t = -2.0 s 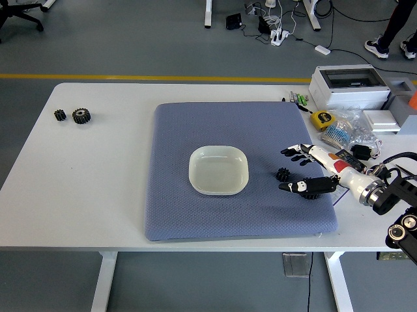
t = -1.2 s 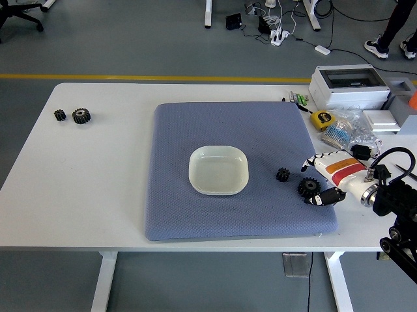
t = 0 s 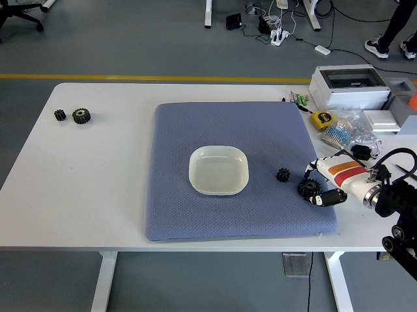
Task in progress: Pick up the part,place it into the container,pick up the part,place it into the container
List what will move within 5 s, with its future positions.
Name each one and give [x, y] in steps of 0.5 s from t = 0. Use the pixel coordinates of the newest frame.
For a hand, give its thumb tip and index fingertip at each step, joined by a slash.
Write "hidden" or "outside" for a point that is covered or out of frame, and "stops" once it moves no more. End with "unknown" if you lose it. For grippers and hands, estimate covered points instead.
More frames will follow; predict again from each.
large black gear: [309, 189] [309, 189] [309, 189] [309, 187] [303, 179] [264, 168] [229, 161] [222, 162] [229, 166] stops
white and black robot hand: [305, 198]/[306, 177] [304, 199]/[302, 171] [304, 200]/[302, 176] [301, 198]/[304, 177] [294, 189]/[298, 169] [257, 181]/[258, 158] [224, 174]/[223, 151] [215, 174]/[207, 144] [228, 176]/[209, 133] [283, 173]/[271, 136] [278, 185]/[273, 162]

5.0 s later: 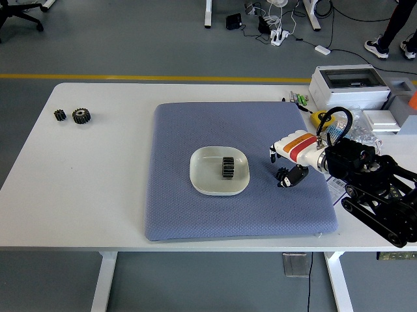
small black gear: [283, 174] [283, 174] [282, 176] [280, 173] [280, 173] [280, 173] [282, 174] [285, 173] [279, 160] [277, 144] [249, 151]
white and black robot hand: [278, 185]/[273, 162] [281, 184]/[283, 168] [279, 183]/[281, 169] [277, 177]/[279, 165] [277, 172]/[275, 157] [276, 185]/[271, 160] [278, 184]/[277, 169] [281, 180]/[281, 169] [276, 168]/[275, 157] [273, 153]/[272, 141] [247, 161]/[244, 148]

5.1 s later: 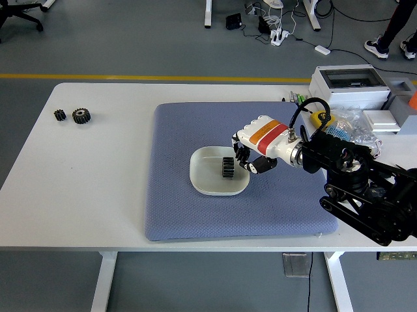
small black gear: [242, 154] [223, 156] [228, 158] [230, 160] [230, 157] [228, 158] [230, 161] [226, 167] [205, 184] [205, 176] [214, 186]
white and black robot hand: [240, 163]/[237, 151] [222, 166]/[217, 152] [231, 168]/[222, 154] [233, 169]/[224, 155] [232, 166]/[224, 152] [231, 167]/[222, 153] [232, 169]/[223, 155] [233, 172]/[223, 157] [232, 172]/[220, 153] [237, 161]/[227, 141] [240, 154]/[239, 133]

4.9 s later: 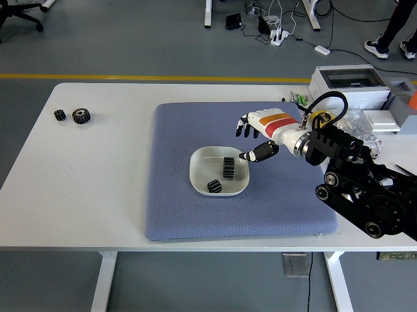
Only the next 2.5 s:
white and black robot hand: [240, 156]/[237, 135] [242, 148]/[247, 123] [296, 118]/[278, 116] [347, 139]/[326, 140] [366, 142]/[347, 143] [368, 143]/[351, 145]

